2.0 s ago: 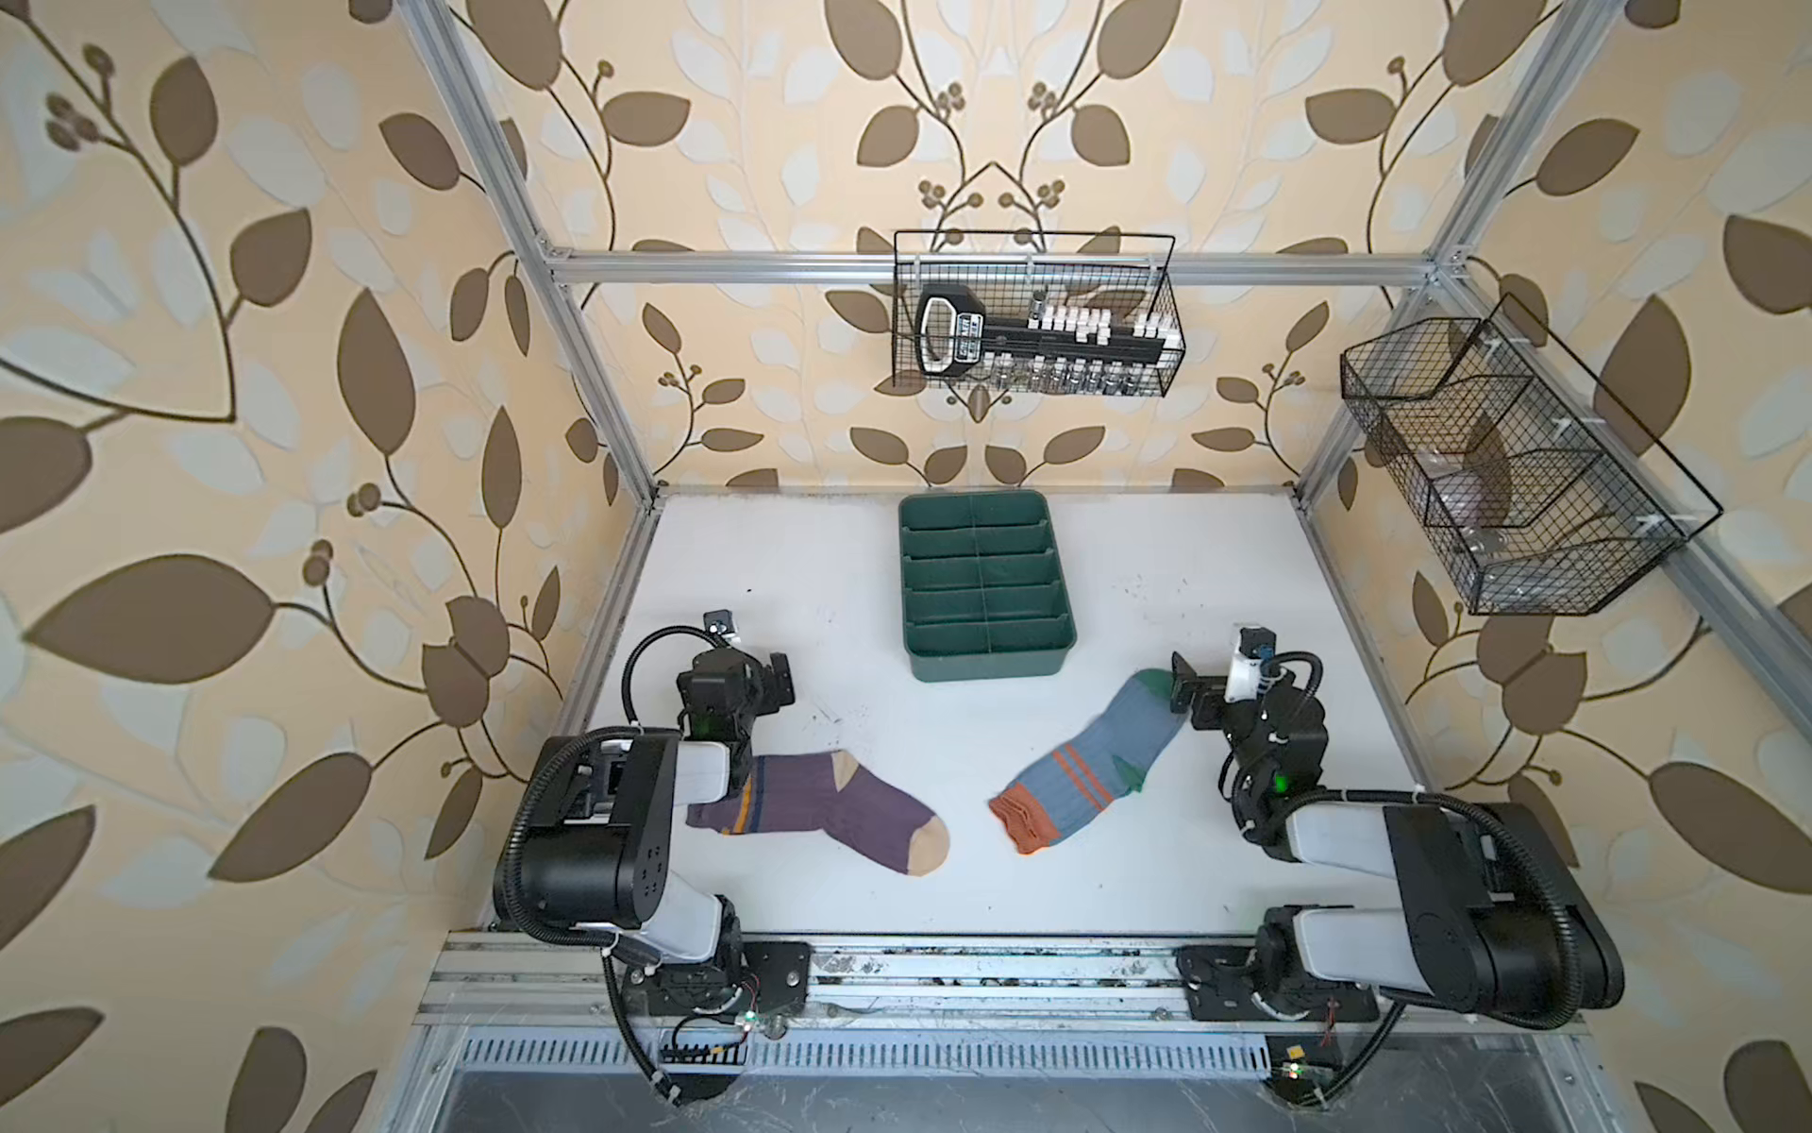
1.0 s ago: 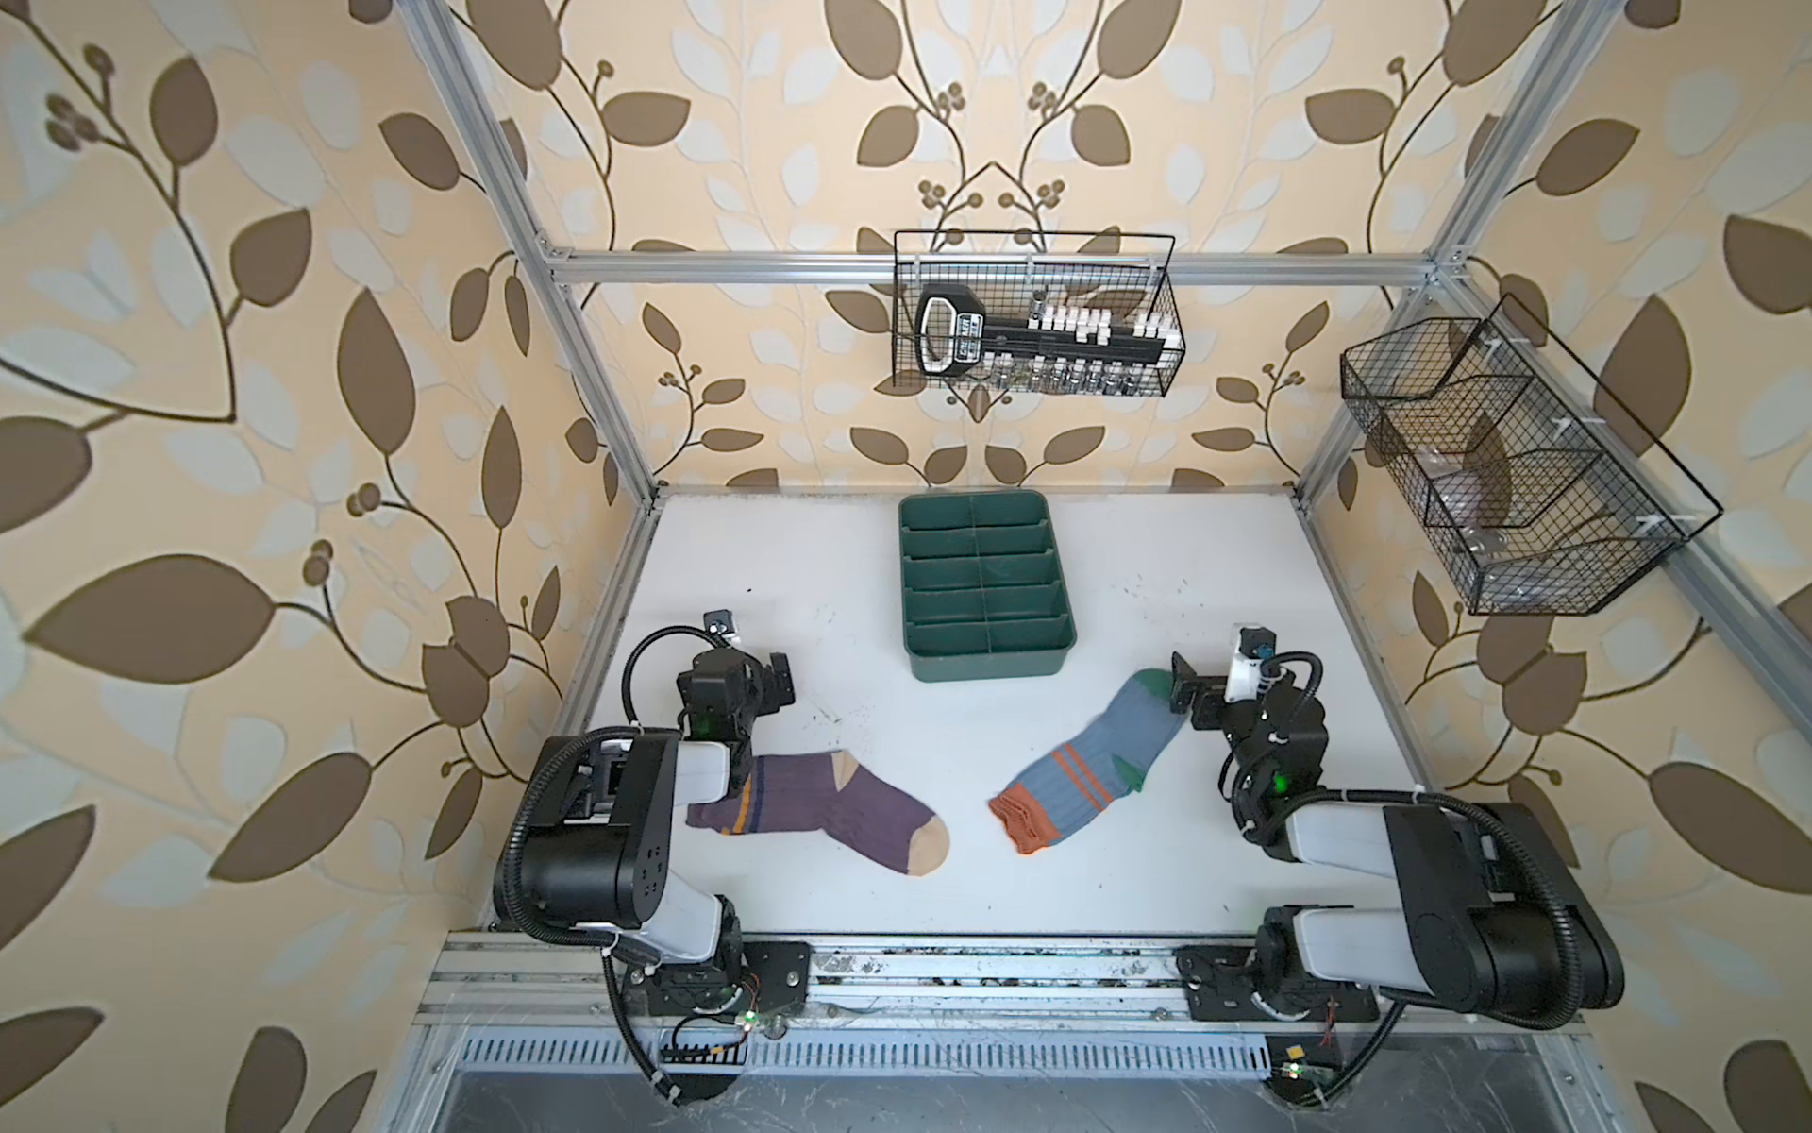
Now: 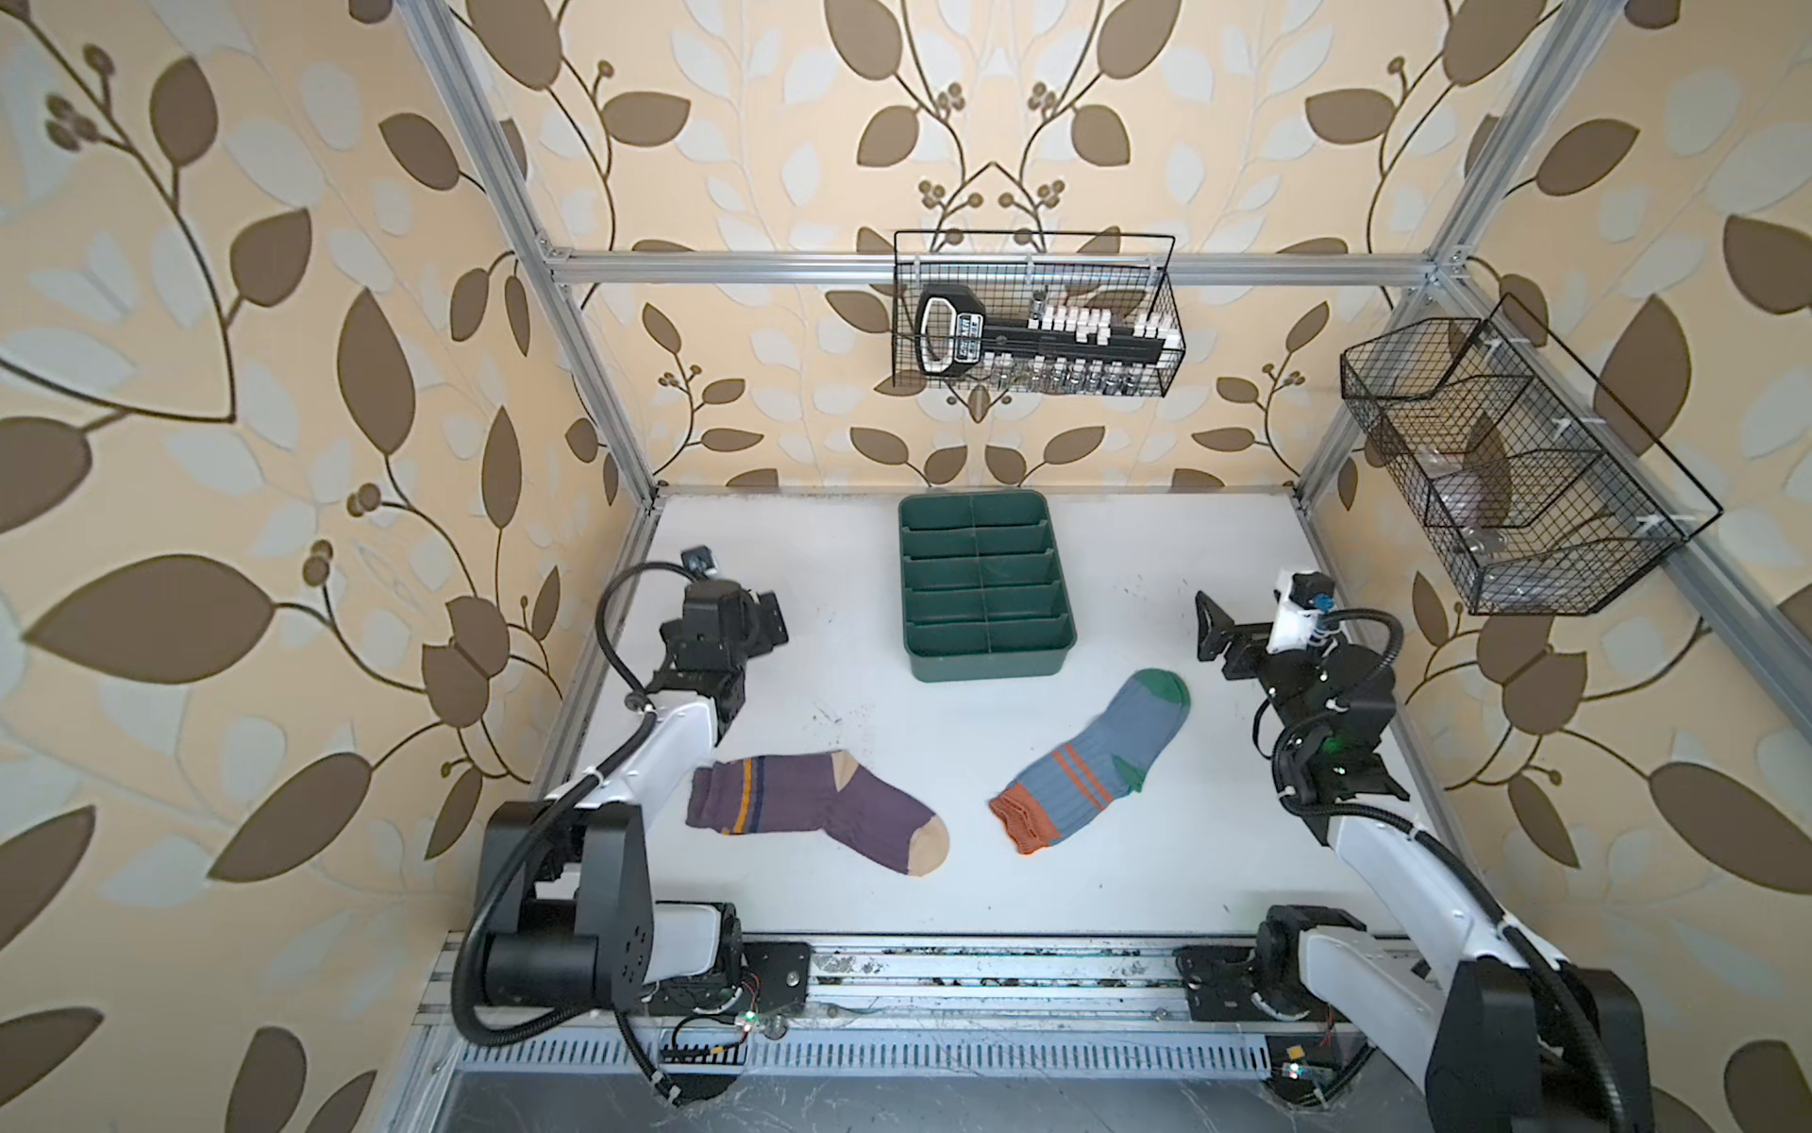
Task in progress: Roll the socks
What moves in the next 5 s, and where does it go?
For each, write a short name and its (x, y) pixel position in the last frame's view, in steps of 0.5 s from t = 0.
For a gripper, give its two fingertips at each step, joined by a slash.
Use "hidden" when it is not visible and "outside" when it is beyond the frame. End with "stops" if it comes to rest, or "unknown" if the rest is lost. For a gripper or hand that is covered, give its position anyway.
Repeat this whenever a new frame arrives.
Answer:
green divided organizer tray: (982, 583) (982, 583) (982, 583) (980, 583) (974, 583) (932, 582) (892, 581) stops
blue sock with orange cuff and green toe: (1093, 762) (1093, 762) (1093, 762) (1093, 762) (1093, 762) (1093, 762) (1093, 762) (1093, 762) (1093, 762) (1071, 753) (1053, 717)
robot's left gripper: (691, 619)/(760, 598) (742, 621)/(797, 581) (716, 699)/(776, 650) (710, 673)/(776, 630) (729, 671)/(795, 634) (733, 671)/(799, 634) (736, 670)/(802, 636) (813, 646)/(887, 639) (844, 664)/(919, 669) (831, 661)/(907, 666) (829, 659)/(905, 671)
robot's right gripper: (1203, 592)/(1277, 587) (1191, 541)/(1231, 569) (1053, 569)/(1115, 577) (1045, 562)/(1108, 570) (1017, 583)/(1071, 591) (954, 588)/(1006, 588) (910, 599)/(964, 596) (1137, 585)/(1199, 606) (1139, 712)/(1199, 744) (1048, 655)/(1108, 668) (1006, 600)/(1062, 606)

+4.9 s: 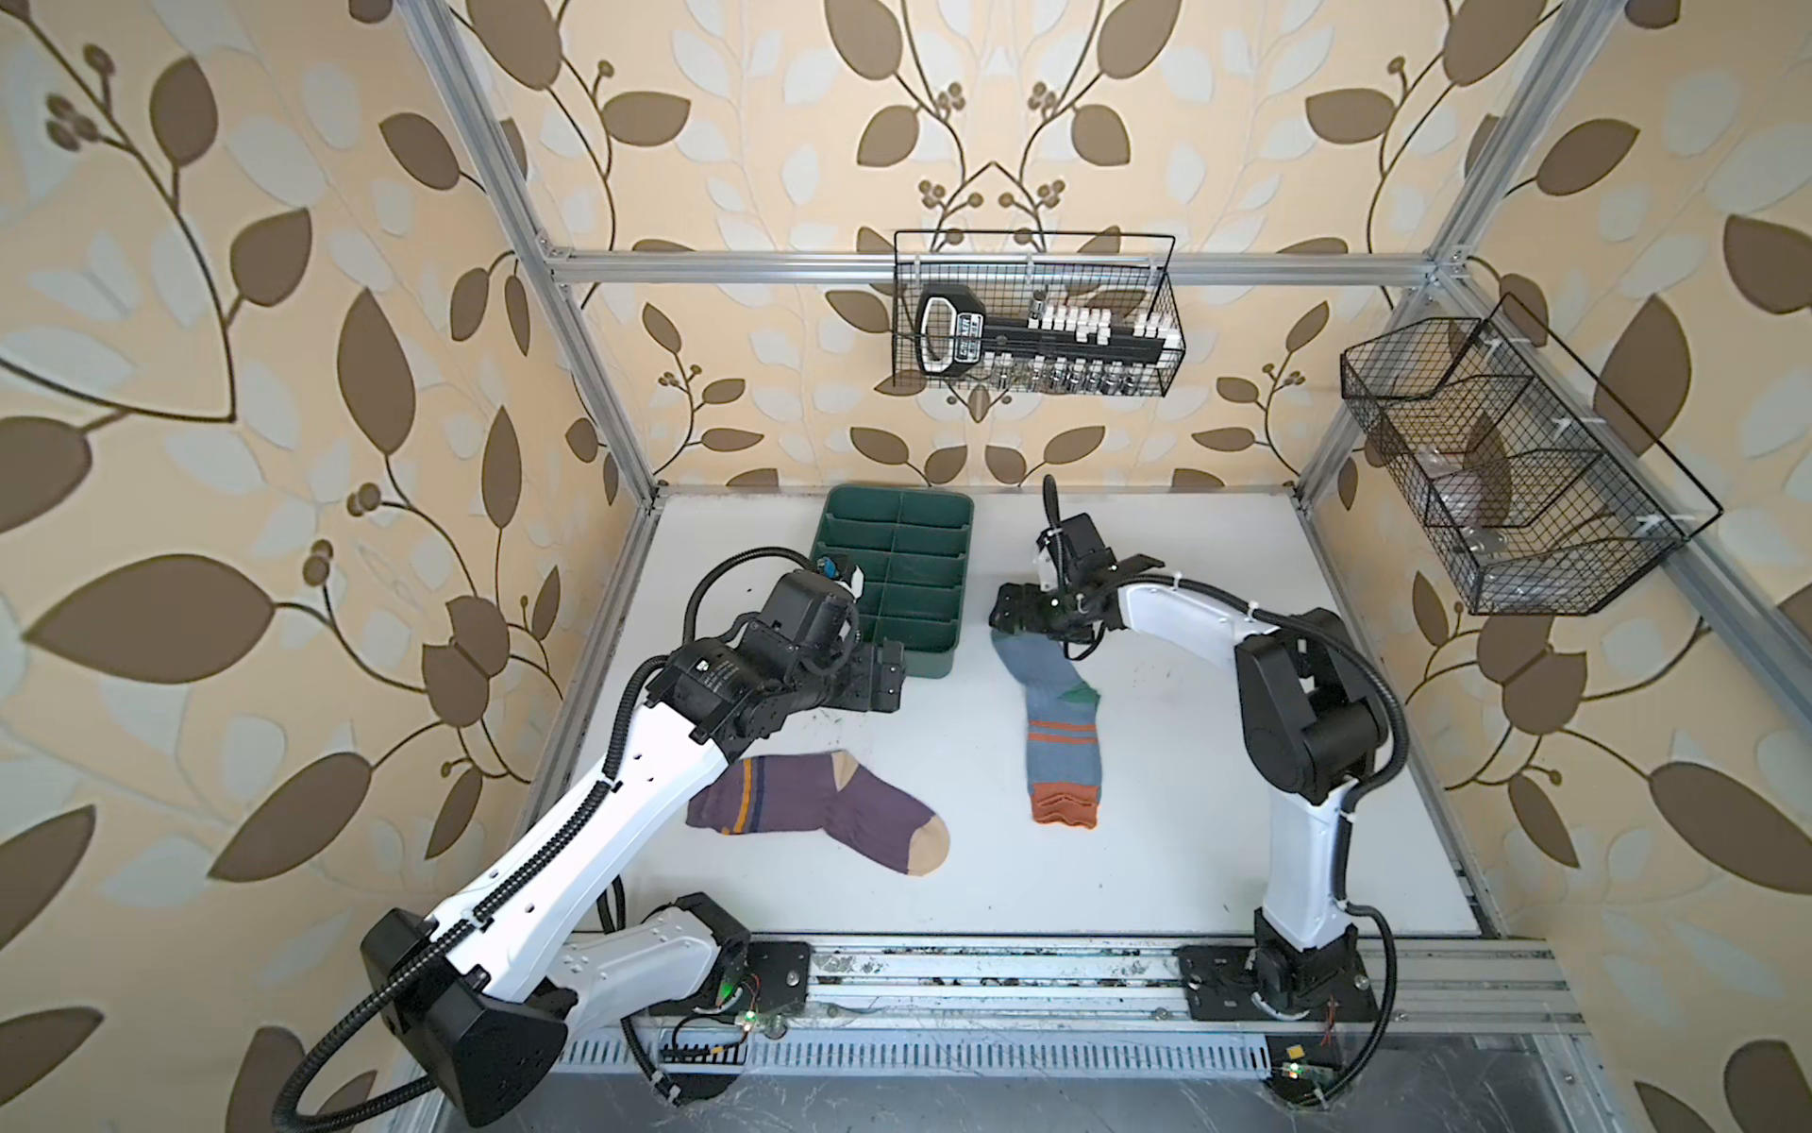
robot's left gripper: (826, 659)/(903, 668) (911, 680)/(965, 735) (1004, 746)/(1032, 817) (1030, 792)/(1045, 853) (1044, 796)/(1056, 834) (1050, 800)/(1051, 804) (1049, 802)/(1050, 804) (1019, 799)/(1020, 800) (1003, 796)/(1004, 797) stops
robot's right gripper: (995, 617)/(1050, 624) (1180, 590)/(1235, 616) (1220, 661)/(1258, 710) (1218, 657)/(1257, 706) (1215, 656)/(1254, 704) (1214, 655)/(1253, 704) (1179, 641)/(1228, 668) (1178, 682)/(1219, 667) (1039, 827)/(1077, 782) stops

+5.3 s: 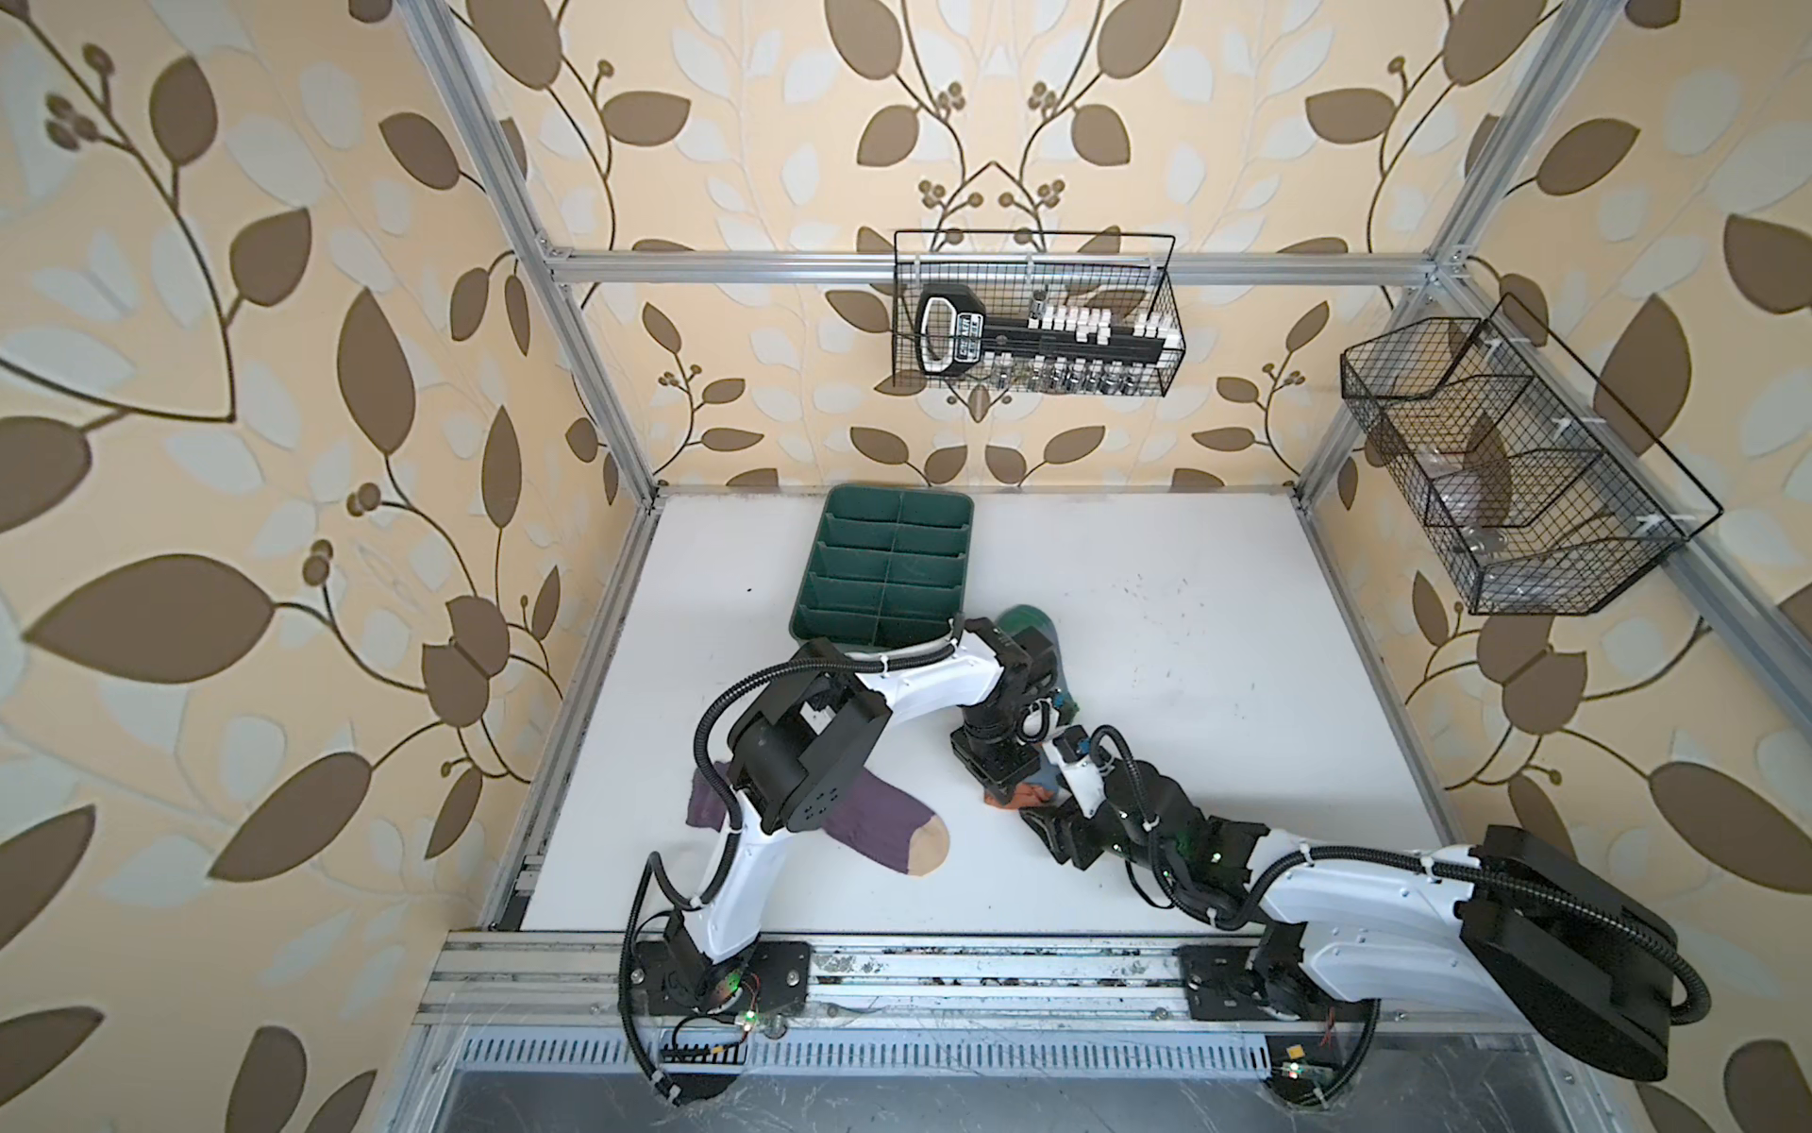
robot's left gripper: (1006, 801)/(1007, 802) (1006, 801)/(1007, 802) (998, 793)/(1013, 807) (968, 774)/(997, 799) (917, 699)/(952, 732) (992, 776)/(993, 814) (1015, 758)/(1016, 797) (982, 755)/(992, 805) (986, 780)/(996, 835) (1001, 803)/(1010, 859) (1013, 820)/(1019, 854)
robot's right gripper: (1022, 812)/(1057, 781) (1019, 801)/(1044, 779) (1023, 797)/(1025, 796) (1043, 803)/(1045, 802) (1048, 804)/(1050, 804) (1055, 779)/(1056, 779) (1045, 775)/(1047, 775) (1044, 786)/(1045, 786) (1047, 820)/(1048, 821) stops

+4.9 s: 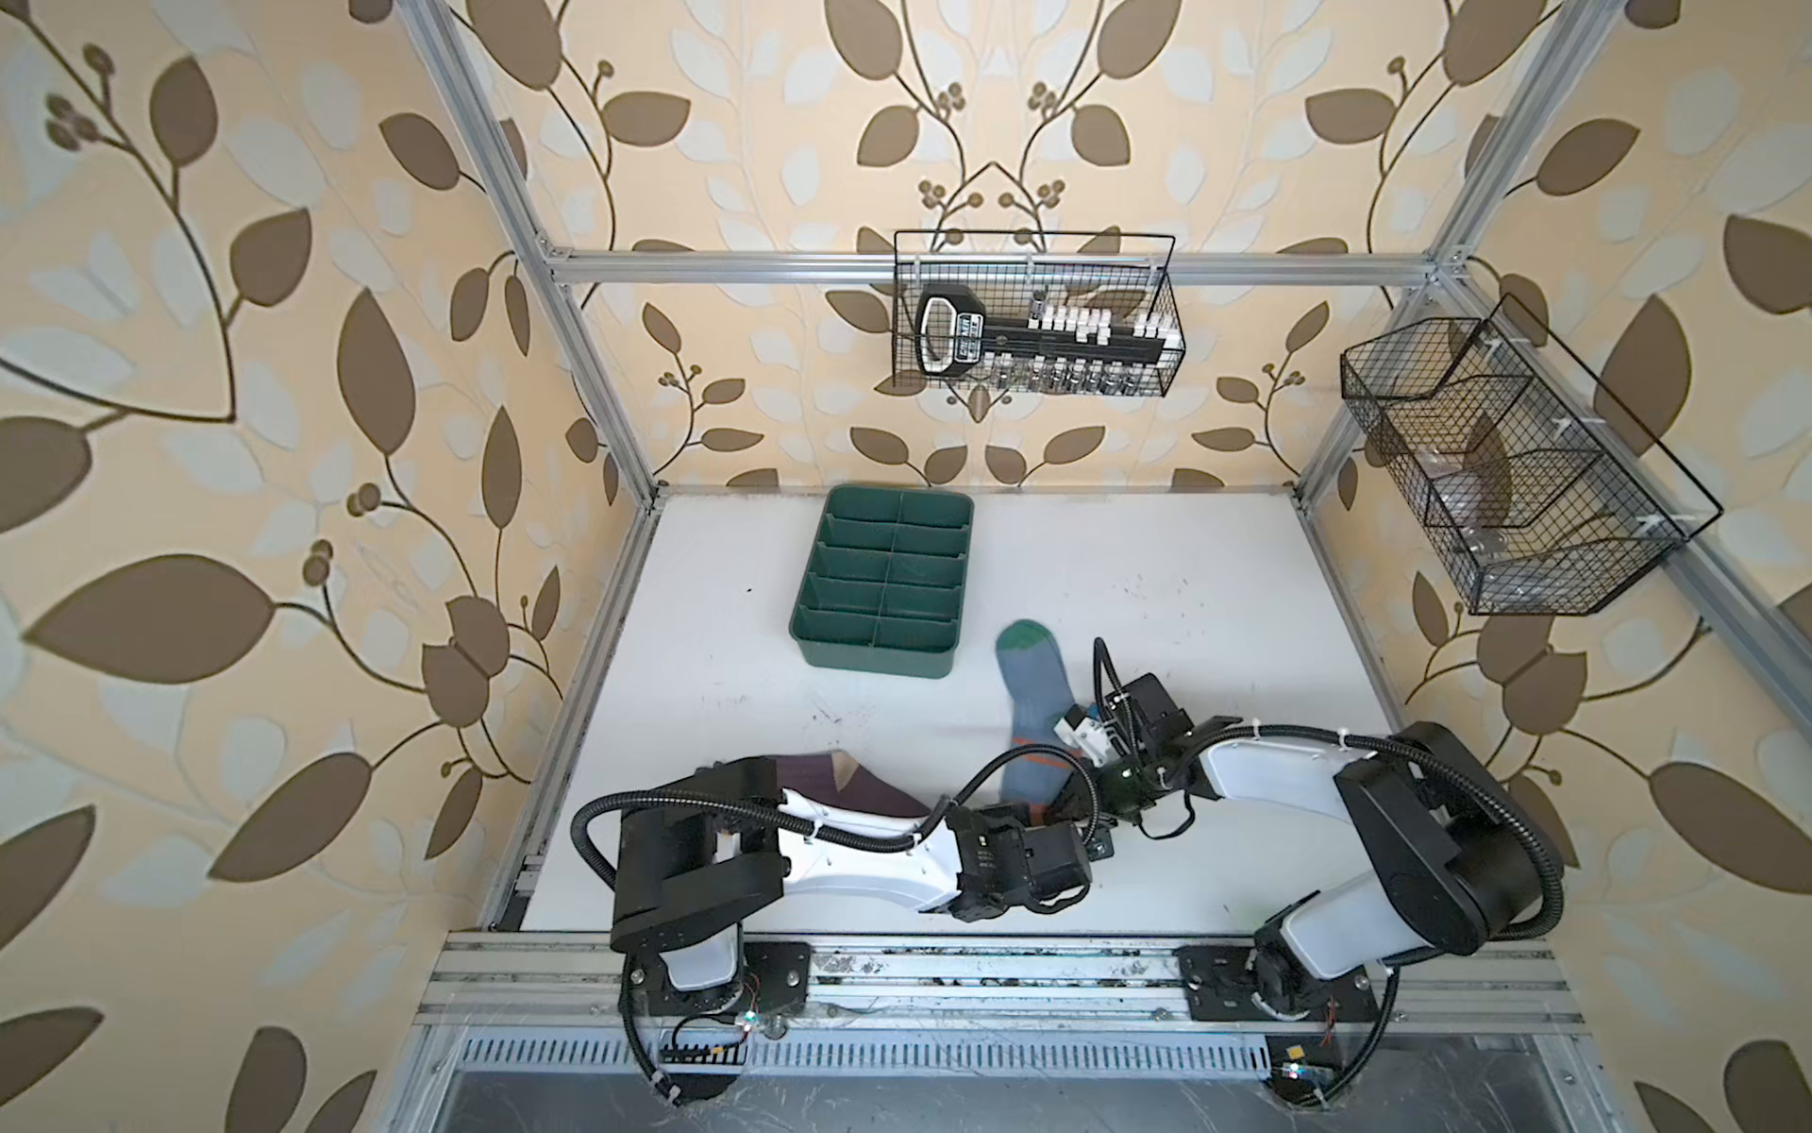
robot's left gripper: (1013, 815)/(1020, 854) (1025, 824)/(1030, 846) (1033, 834)/(1033, 835) (1036, 838)/(1038, 851) (1006, 784)/(1020, 839) (1019, 797)/(1031, 852) (1020, 799)/(1032, 850) (1036, 786)/(1048, 835) (1039, 810)/(1051, 859) (1043, 811)/(1057, 857) (1042, 832)/(1051, 858)

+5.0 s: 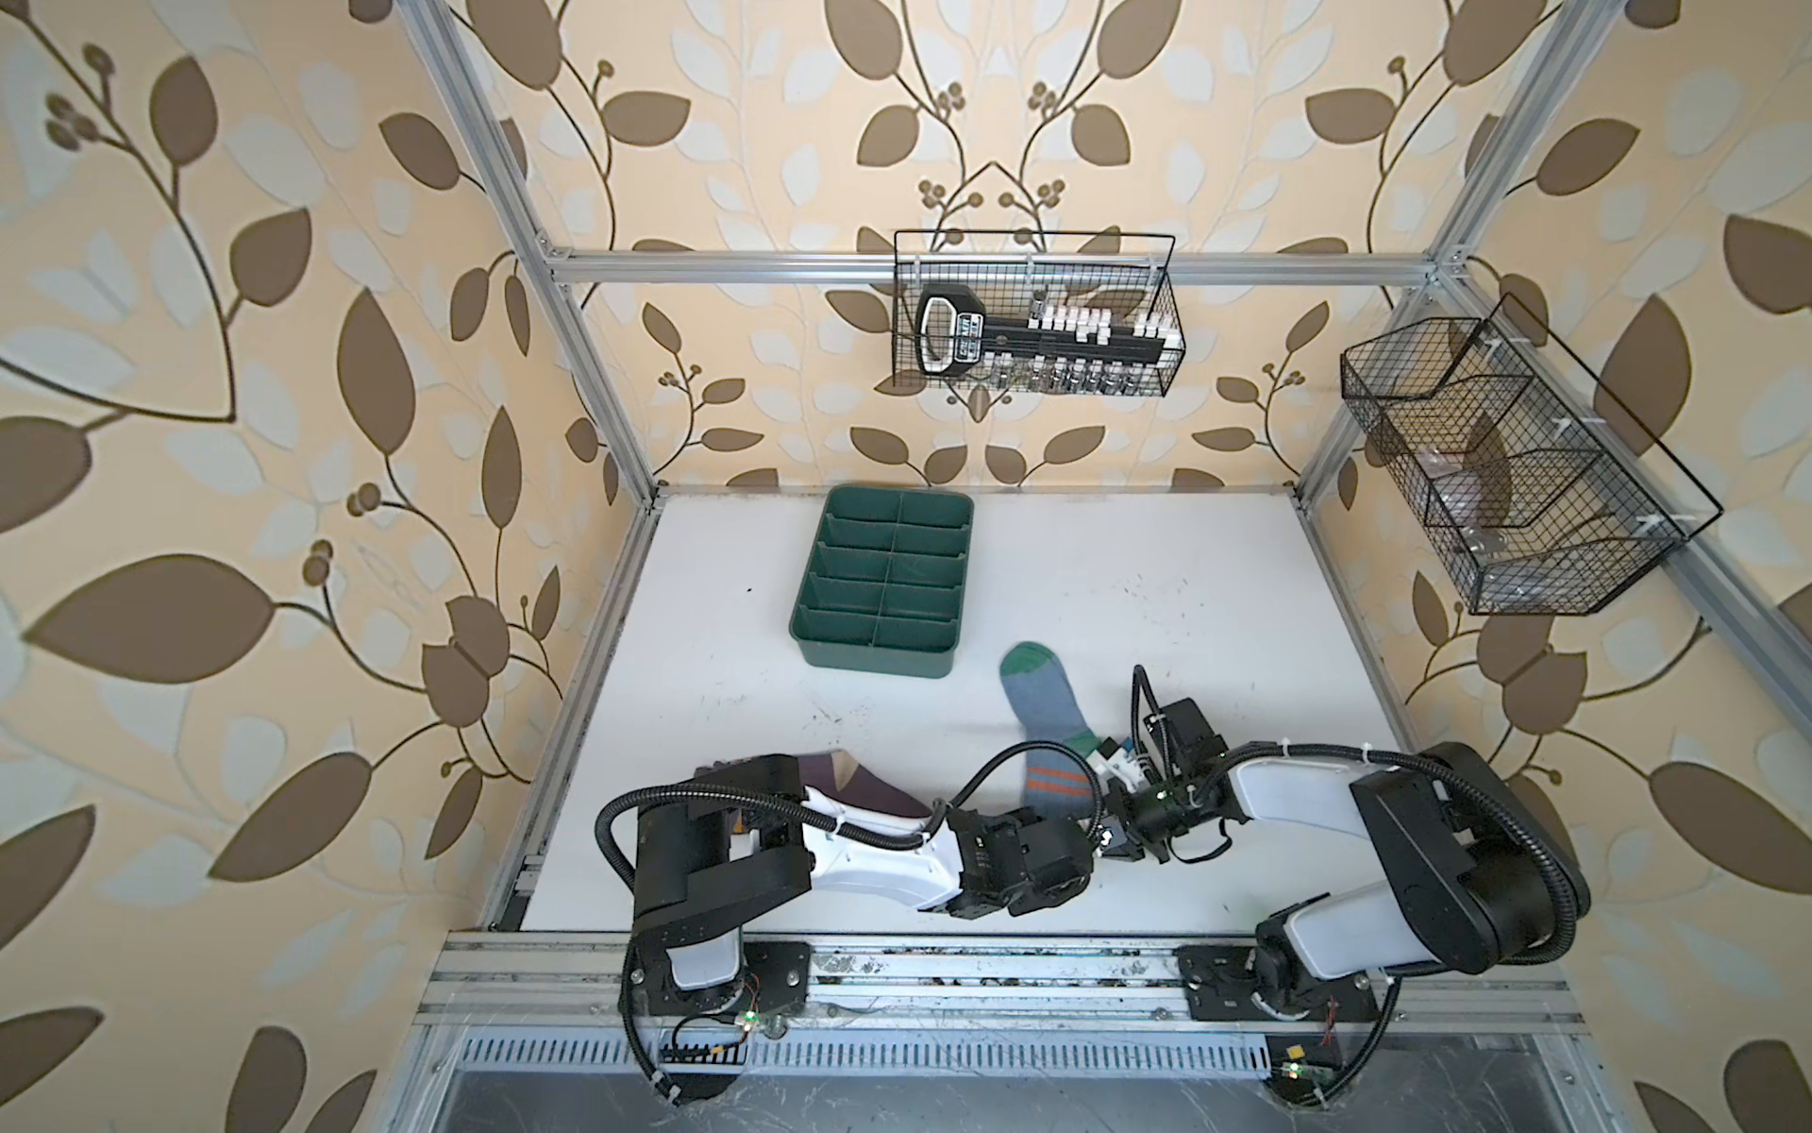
robot's left gripper: (1042, 832)/(1051, 858) (1051, 844)/(1052, 846) (1043, 813)/(1044, 814) (1041, 811)/(1042, 812) (1041, 811)/(1042, 812) (1040, 810)/(1041, 811) (1040, 810)/(1041, 811) (1037, 811)/(1039, 812) (1020, 810)/(1034, 818) (938, 674)/(971, 691) (797, 597)/(885, 621)
robot's right gripper: (1071, 851)/(1073, 852) (1075, 837)/(1084, 844) (1162, 701)/(1181, 708) (1096, 755)/(1108, 742) (1072, 857)/(1069, 828) (1077, 828)/(1075, 794) (1069, 830)/(1064, 782) (1074, 820)/(1071, 795) (1062, 822)/(1061, 819) (1066, 854)/(1065, 851) (1069, 867)/(1068, 864)

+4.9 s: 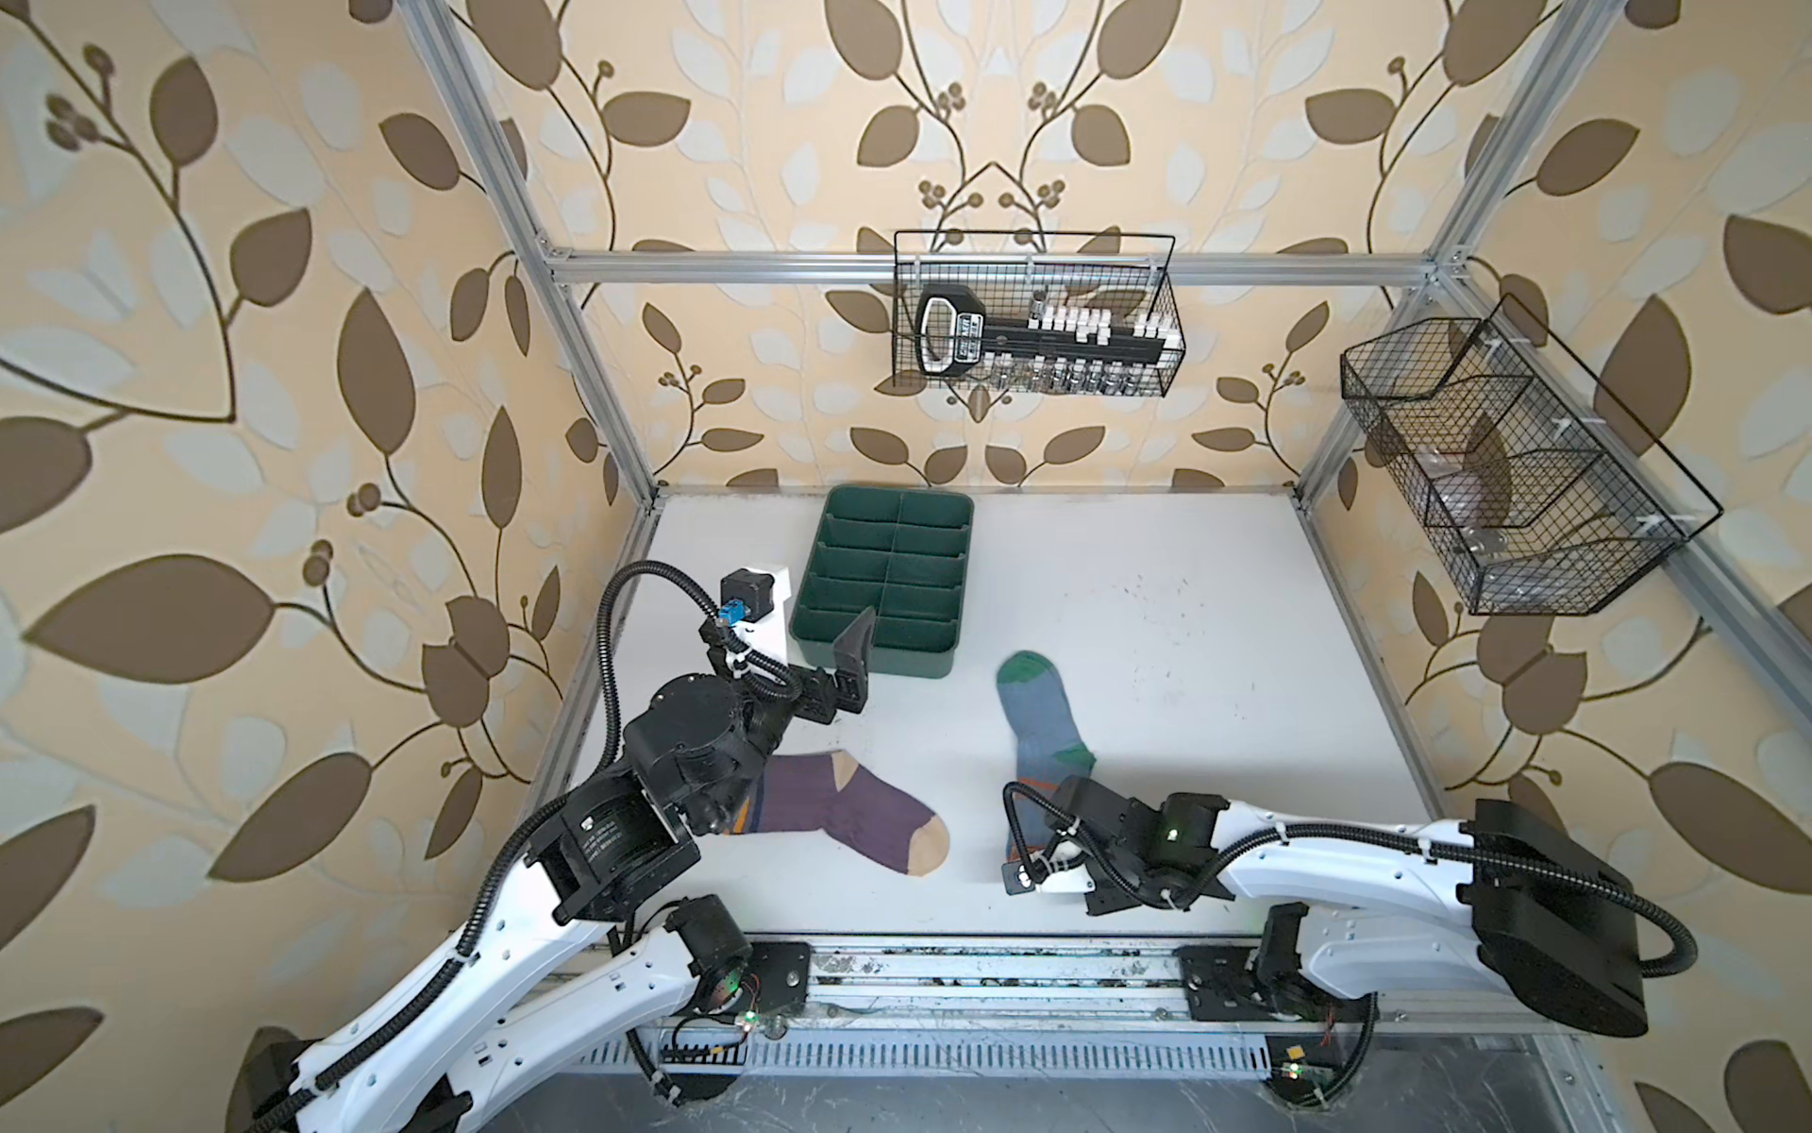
robot's left gripper: (784, 592)/(873, 613) (842, 627)/(916, 678) (953, 714)/(983, 784) (985, 819)/(982, 892) (1016, 829)/(1012, 878) (1031, 841)/(1030, 862) (1036, 847)/(1036, 849) (1041, 863)/(1041, 866) (1076, 839)/(1077, 841) (1085, 824)/(1086, 825) (1087, 825)/(1088, 826)
robot's right gripper: (1068, 868)/(1067, 864) (1065, 886)/(1064, 882) (1057, 890)/(1057, 887) (1057, 868)/(1057, 866) (1057, 861)/(1057, 859) (1057, 858)/(1058, 856) (1060, 851)/(1062, 829) (1181, 632)/(1211, 622) (1220, 638)/(1259, 619) (1154, 841)/(1155, 800) (1118, 850)/(1107, 804)

